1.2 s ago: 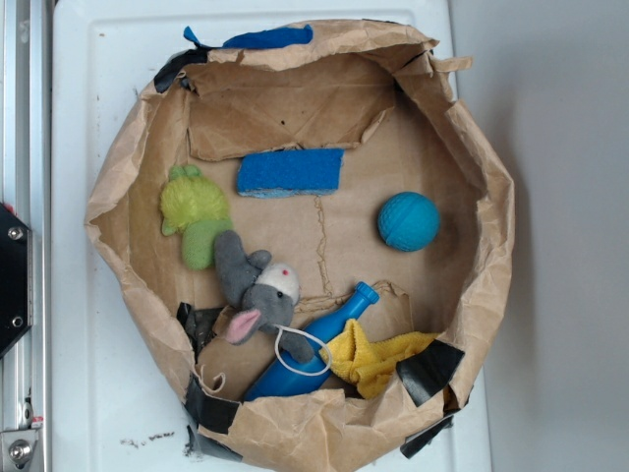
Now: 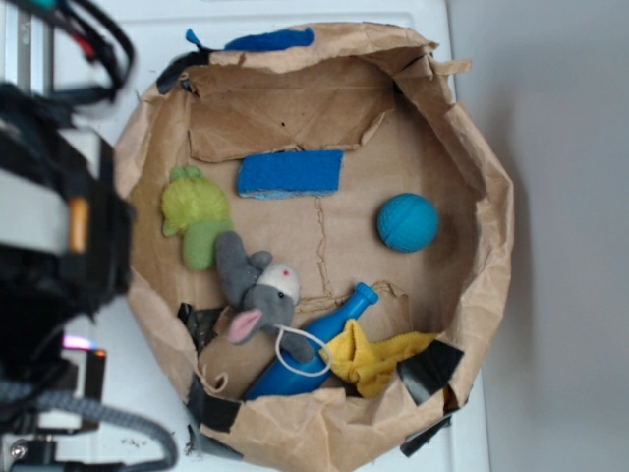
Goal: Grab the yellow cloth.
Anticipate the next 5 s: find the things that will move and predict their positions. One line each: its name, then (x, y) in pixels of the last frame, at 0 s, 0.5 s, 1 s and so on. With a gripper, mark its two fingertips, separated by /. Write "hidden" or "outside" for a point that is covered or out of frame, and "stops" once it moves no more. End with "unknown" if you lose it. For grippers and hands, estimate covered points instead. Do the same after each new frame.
black robot gripper: (100, 177)/(75, 383) (160, 217)/(76, 398) (198, 228)/(98, 398) (266, 215)/(177, 374) (338, 203)/(252, 346) (361, 163)/(282, 304) (381, 181)/(304, 318) (394, 240)/(316, 371) (398, 268)/(320, 390) (395, 289)/(314, 399) (400, 288)/(319, 401)

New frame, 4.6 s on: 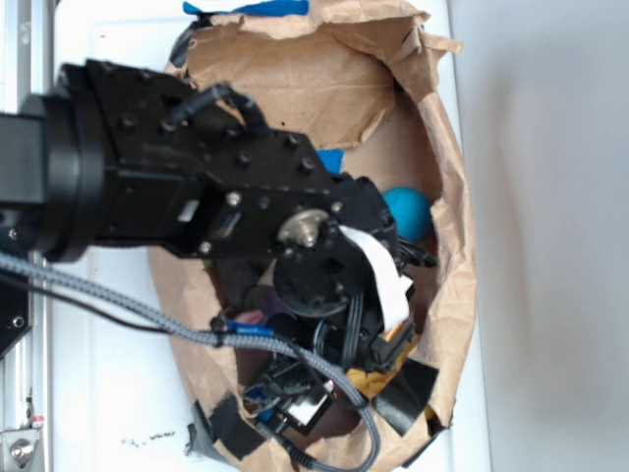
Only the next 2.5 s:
yellow cloth: (377, 365) (377, 366) (378, 375) (382, 365) (386, 356) (390, 346)
black robot gripper: (395, 289)/(314, 399) (402, 287)/(320, 401) (397, 307)/(330, 405) (395, 308)/(346, 383) (393, 309)/(361, 361) (392, 310)/(376, 339)

